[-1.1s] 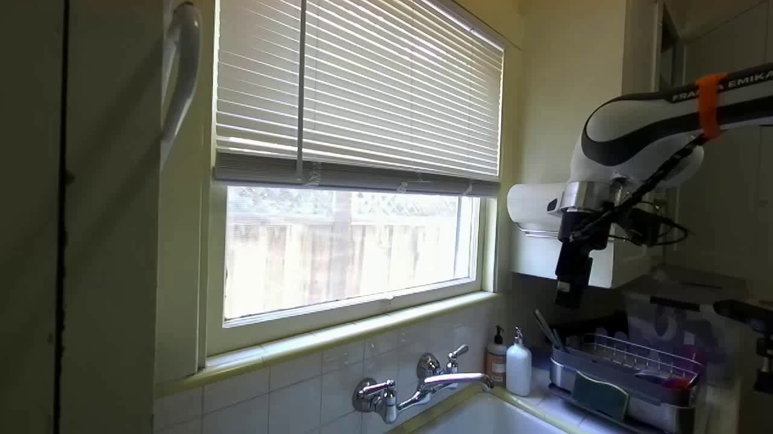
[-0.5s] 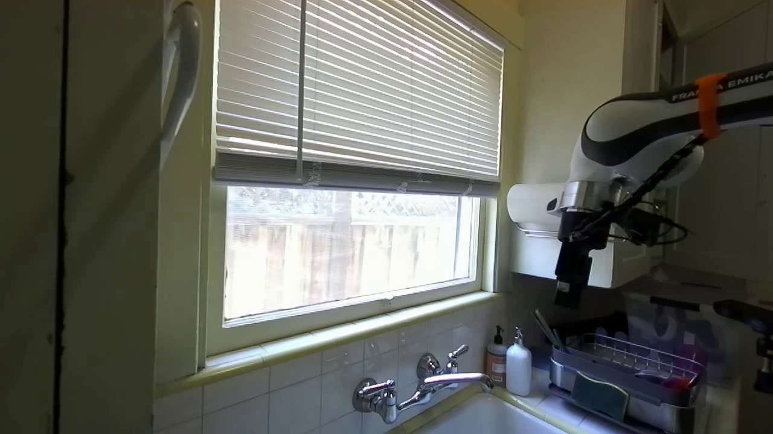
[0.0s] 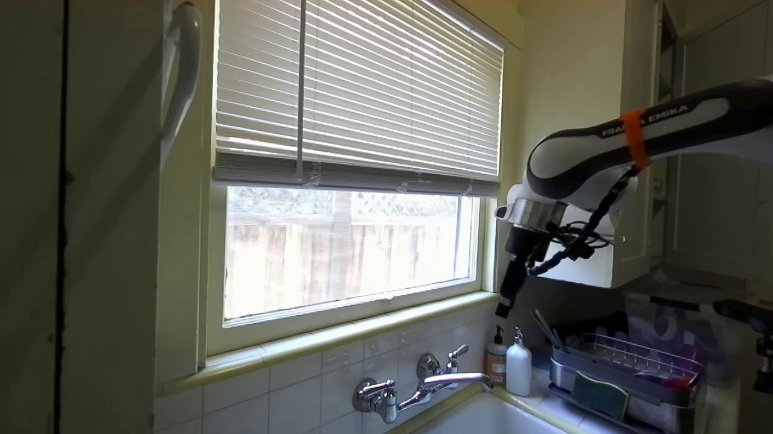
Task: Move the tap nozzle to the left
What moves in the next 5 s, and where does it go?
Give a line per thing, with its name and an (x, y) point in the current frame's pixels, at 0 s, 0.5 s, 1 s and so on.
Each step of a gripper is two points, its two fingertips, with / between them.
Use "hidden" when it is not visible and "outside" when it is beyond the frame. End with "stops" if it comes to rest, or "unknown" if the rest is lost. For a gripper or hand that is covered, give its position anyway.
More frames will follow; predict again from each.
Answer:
gripper: (509, 307)/(504, 316) (484, 327)/(479, 342) (485, 335)/(482, 347) (478, 347)/(478, 349) (481, 363)/(481, 363) (484, 373)/(484, 374) (483, 377)/(483, 377) (482, 382)/(482, 382) (480, 385)/(480, 385) stops

